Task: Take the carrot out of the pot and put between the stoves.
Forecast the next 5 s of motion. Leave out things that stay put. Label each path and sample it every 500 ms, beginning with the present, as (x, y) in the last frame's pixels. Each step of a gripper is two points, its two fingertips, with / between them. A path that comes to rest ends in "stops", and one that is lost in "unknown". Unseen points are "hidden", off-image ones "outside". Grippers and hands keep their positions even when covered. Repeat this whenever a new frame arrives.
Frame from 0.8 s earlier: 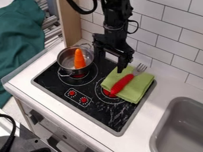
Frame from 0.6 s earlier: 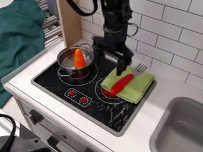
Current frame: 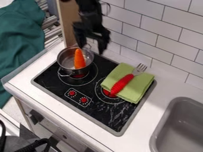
orange carrot: (80, 61) (80, 61) (79, 60) (79, 60) (70, 64) (70, 61) (70, 61) (70, 60) (71, 62) (69, 62) (67, 62)
black gripper: (81, 48)/(101, 54) (68, 35)/(86, 40) (69, 43)/(85, 48) (71, 51)/(84, 55) (77, 58)/(82, 59) (85, 47)/(89, 49) (72, 45)/(85, 50) (62, 51)/(79, 57) (62, 57)/(79, 63) (65, 60)/(78, 64) (67, 60)/(77, 64)

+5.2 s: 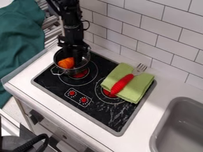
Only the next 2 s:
orange carrot: (68, 63) (78, 62) (88, 61) (98, 60) (103, 64)
black gripper: (68, 60)/(77, 64) (78, 59)/(87, 63) (88, 59)/(97, 62) (98, 58)/(107, 61) (99, 57)/(113, 62)

